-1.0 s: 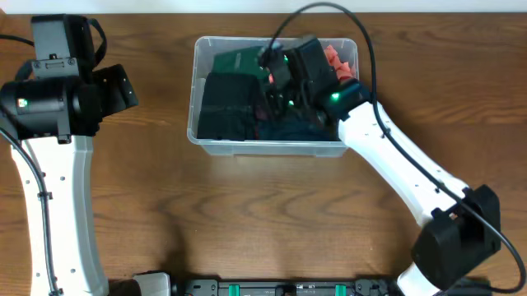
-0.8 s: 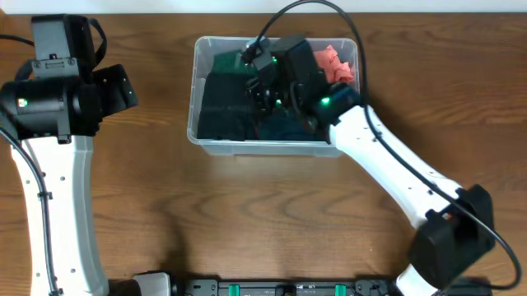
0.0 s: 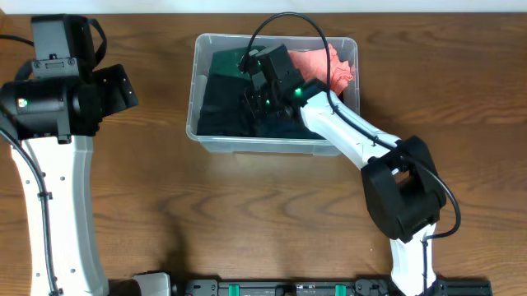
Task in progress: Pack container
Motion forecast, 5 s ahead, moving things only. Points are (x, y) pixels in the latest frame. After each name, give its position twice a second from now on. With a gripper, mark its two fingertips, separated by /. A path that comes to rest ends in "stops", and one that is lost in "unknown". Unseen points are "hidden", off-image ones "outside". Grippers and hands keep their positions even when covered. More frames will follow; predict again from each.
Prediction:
robot's left gripper: (60, 104)/(114, 89) (60, 104)/(114, 89) (60, 99)/(114, 84) (83, 67)/(134, 51) (85, 57)/(130, 31) (88, 66)/(132, 39) (87, 61)/(143, 54) (122, 126)/(173, 130) (147, 153)/(193, 160) (149, 163)/(192, 167) (145, 165)/(189, 166)
robot's right gripper: (245, 101)/(254, 97) (252, 108)/(285, 93) (346, 48)/(392, 43) (427, 67)/(474, 78) (433, 72)/(479, 84) stops

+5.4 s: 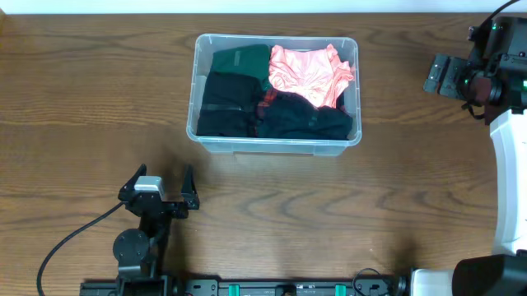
robot's right gripper: (433, 72)/(479, 84) (431, 72)/(477, 84) (401, 68)/(458, 68) (369, 151)/(417, 136) (361, 173)/(403, 160) (367, 172)/(411, 161) stops

